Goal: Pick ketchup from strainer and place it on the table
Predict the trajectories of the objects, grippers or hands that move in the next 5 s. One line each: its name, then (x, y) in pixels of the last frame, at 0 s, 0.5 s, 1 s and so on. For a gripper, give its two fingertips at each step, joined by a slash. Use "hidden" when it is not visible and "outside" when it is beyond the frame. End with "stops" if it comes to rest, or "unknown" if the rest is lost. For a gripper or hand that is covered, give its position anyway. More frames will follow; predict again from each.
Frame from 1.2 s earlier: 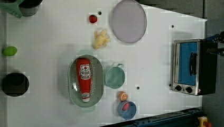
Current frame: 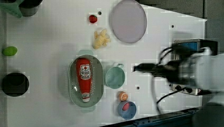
red ketchup bottle: (84, 78) (84, 78) (84, 78) (83, 77) (81, 76) (86, 78) (104, 76) (128, 71) (153, 66) (163, 63) (148, 65)
robot gripper: (133, 68)/(136, 69) (95, 82)/(99, 84) (82, 79)/(87, 81) (80, 78)/(86, 79) (78, 76)/(84, 78) (81, 78)/(87, 79) (98, 74)/(104, 76) (124, 68)/(130, 71) (151, 61)/(157, 67) (162, 58)/(168, 66) (149, 60)/(155, 68)

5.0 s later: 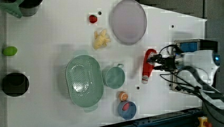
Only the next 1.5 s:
red ketchup bottle: (148, 65) (146, 66) (143, 67) (142, 68)
robot gripper: (147, 61)/(153, 68) (171, 54)/(176, 65) (194, 47)/(198, 61) (207, 43)/(211, 59)

